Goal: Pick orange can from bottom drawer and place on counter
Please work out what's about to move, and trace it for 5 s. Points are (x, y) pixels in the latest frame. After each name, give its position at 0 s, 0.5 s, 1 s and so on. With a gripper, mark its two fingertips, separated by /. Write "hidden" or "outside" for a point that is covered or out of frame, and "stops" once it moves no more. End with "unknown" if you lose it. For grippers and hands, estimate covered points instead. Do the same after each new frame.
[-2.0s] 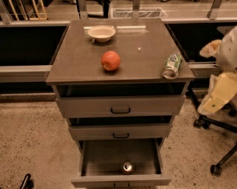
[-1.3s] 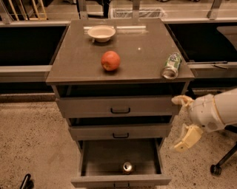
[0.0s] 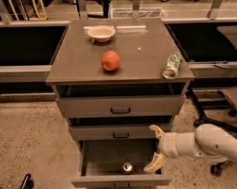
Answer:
robot gripper: (150, 127)/(144, 170) (148, 125)/(144, 167) (147, 123)/(144, 165) (137, 138)/(144, 177) (128, 154)/(143, 188) (132, 153)/(138, 188) (138, 152)/(132, 187) (137, 151)/(129, 183) (137, 149)/(128, 178) (135, 149)/(127, 177) (133, 149)/(126, 177)

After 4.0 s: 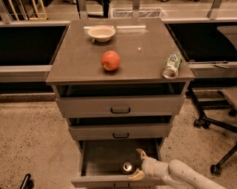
robot gripper: (137, 149)/(128, 178) (135, 149)/(127, 177) (133, 149)/(126, 177) (132, 148)/(124, 176) (131, 150)/(124, 176) (130, 152)/(123, 175) (129, 152)/(123, 176) (126, 155)/(122, 172) (126, 158)/(122, 171) stops

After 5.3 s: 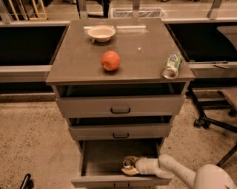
orange can: (127, 165) (132, 157) (137, 149) (144, 164) (143, 161) (144, 157) (147, 155) (145, 143) (145, 110) (156, 93) (155, 88)
robot gripper: (124, 158)/(122, 170) (129, 150)/(126, 162) (134, 141)/(131, 155) (139, 155)/(137, 171) (140, 151)/(137, 169) (141, 146)/(139, 165) (141, 144)/(142, 164) (136, 132)/(139, 154) (131, 99)/(137, 126) (139, 82)/(149, 109) (139, 77)/(148, 103)

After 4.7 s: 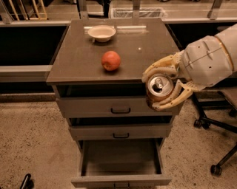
orange can: (159, 91) (153, 87) (142, 81) (133, 76) (132, 71) (132, 61) (136, 49) (141, 45) (141, 46) (138, 44) (138, 42)
robot gripper: (143, 80)/(153, 107) (137, 75)/(145, 101) (129, 66)/(132, 90) (122, 59)/(121, 80) (122, 54)/(120, 74) (124, 42)/(119, 62) (129, 30)/(124, 47) (136, 29)/(130, 39) (137, 30)/(130, 39) (134, 27)/(127, 37) (136, 27)/(129, 35)

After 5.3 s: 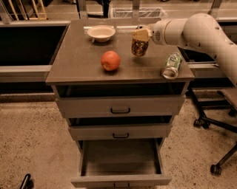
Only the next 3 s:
orange can: (140, 41) (143, 41) (146, 42) (151, 45) stops
robot gripper: (138, 27)/(132, 34) (141, 28)/(134, 34) (144, 28)/(136, 34) (149, 32)/(139, 39) (151, 33)/(134, 45) (152, 30)/(135, 41) (160, 27)/(147, 36)

